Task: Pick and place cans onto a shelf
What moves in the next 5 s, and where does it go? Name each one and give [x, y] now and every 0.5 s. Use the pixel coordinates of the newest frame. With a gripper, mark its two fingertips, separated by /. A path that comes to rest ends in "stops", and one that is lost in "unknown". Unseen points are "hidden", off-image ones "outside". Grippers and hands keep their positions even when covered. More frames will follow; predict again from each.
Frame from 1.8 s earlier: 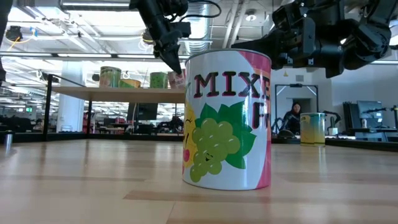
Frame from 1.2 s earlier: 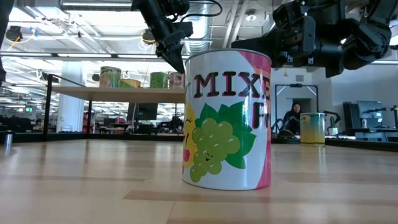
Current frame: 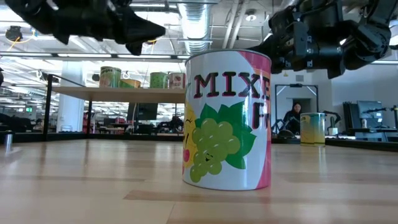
carrots can: [313, 129] [313, 129] [313, 129] [312, 129] [312, 129] [300, 125] hidden [189, 110] [179, 118] [176, 122] [175, 122]
robot's left gripper: [165, 31]/[165, 31] [149, 41]/[149, 41] [144, 50]/[144, 50] [145, 54]/[145, 54] [145, 54]/[145, 54] [145, 54]/[145, 54] [145, 54]/[145, 54] [145, 54]/[145, 54] [143, 60]/[143, 60] [141, 64]/[141, 64] [148, 55]/[148, 55]
robot's right gripper: [232, 54]/[232, 54] [247, 79]/[247, 79] [296, 98]/[298, 98] [304, 111]/[311, 109] [307, 120]/[309, 119] [297, 109]/[297, 109] [266, 87]/[266, 87] [218, 75]/[218, 75] [185, 90]/[185, 90] [186, 71]/[185, 75] [224, 75]/[224, 75]

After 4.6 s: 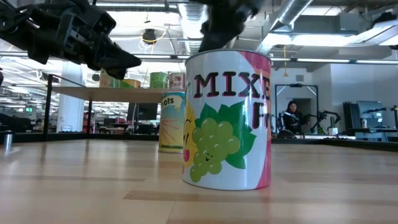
carrots can: [175, 122] [175, 122] [175, 122] [175, 122] [174, 122] [158, 88] [108, 52] [91, 62] [95, 72] [98, 73] [99, 73]
robot's left gripper: [140, 62]/[140, 62] [151, 54]/[151, 54] [168, 74]/[165, 73] [176, 92]/[171, 92] [168, 98]/[166, 98] [161, 61]/[161, 61] [117, 33]/[117, 33] [104, 48]/[104, 48] [107, 61]/[107, 61] [108, 61]/[109, 61] [111, 37]/[111, 37]
robot's right gripper: [198, 61]/[195, 65] [228, 75]/[228, 75] [240, 74]/[240, 74] [240, 75]/[240, 75] [240, 73]/[240, 73] stops

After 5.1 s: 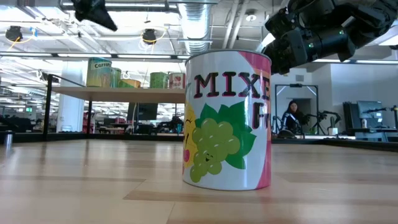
mixed fruit can: [228, 119] [228, 119] [228, 119] [228, 119] [228, 119] [228, 119] [228, 119] [225, 119] [219, 119] [209, 119] [193, 120]
robot's left gripper: [117, 32]/[117, 32] [144, 69]/[144, 69] [141, 80]/[141, 80] [140, 71]/[140, 71] [150, 48]/[150, 48] [128, 32]/[128, 32] [120, 28]/[120, 28] [117, 34]/[117, 34] [117, 36]/[117, 36] stops
robot's right gripper: [239, 70]/[238, 70] [238, 68]/[238, 68] [238, 68]/[238, 68] [238, 68]/[238, 68] [234, 39]/[233, 40] outside/[258, 0] [284, 17]/[253, 36] [298, 64]/[263, 66] [269, 64]/[255, 66] [258, 65]/[254, 66] [233, 74]/[232, 74]

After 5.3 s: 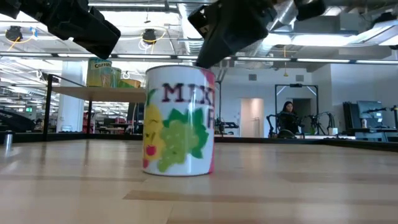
mixed fruit can: [179, 120] [175, 120] [172, 120] [168, 120] [148, 111] [144, 122] [143, 125] [143, 126] [143, 126] [144, 121] [150, 99]
robot's left gripper: [114, 41]/[114, 41] [114, 41]/[114, 41] [113, 44]/[113, 44] [113, 44]/[113, 44] [113, 44]/[113, 44] [113, 44]/[113, 44] [115, 46]/[115, 46] [123, 47]/[123, 47] [131, 55]/[131, 55] [153, 90]/[152, 91] [151, 107]/[151, 108]
robot's right gripper: [207, 65]/[207, 65] [236, 56]/[220, 59] [206, 66]/[187, 63] [189, 87]/[188, 86] [159, 78]/[158, 78] [152, 99]/[151, 98] [158, 79]/[156, 80] [201, 74]/[201, 74] [231, 54]/[231, 54] stops

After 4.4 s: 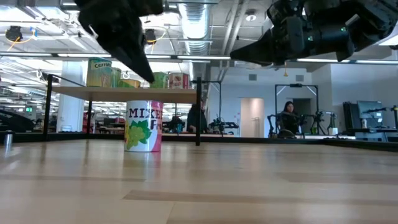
mixed fruit can: [143, 126] [149, 104] [154, 82] [157, 60] [156, 69] [155, 77] stops
robot's left gripper: [151, 81]/[150, 81] [151, 107]/[150, 108] [156, 67]/[155, 67] [162, 45]/[162, 45] [157, 56]/[157, 56] [161, 68]/[161, 68] [159, 68]/[160, 68] [158, 68]/[159, 68] [159, 68]/[160, 68] [158, 68]/[161, 68] [163, 52]/[167, 50]

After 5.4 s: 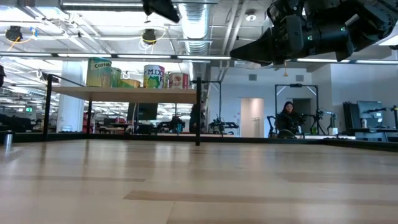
robot's left gripper: [177, 24]/[178, 23] [166, 13]/[166, 13] [129, 34]/[129, 34] [111, 53]/[111, 53] [104, 60]/[104, 60] [108, 57]/[108, 56] stops
robot's right gripper: [232, 53]/[232, 53] [233, 51]/[232, 51] [253, 53]/[253, 54] [285, 65]/[285, 65] [296, 72]/[296, 72] [303, 73]/[303, 73] [304, 70]/[304, 70] [303, 77]/[303, 77] stops

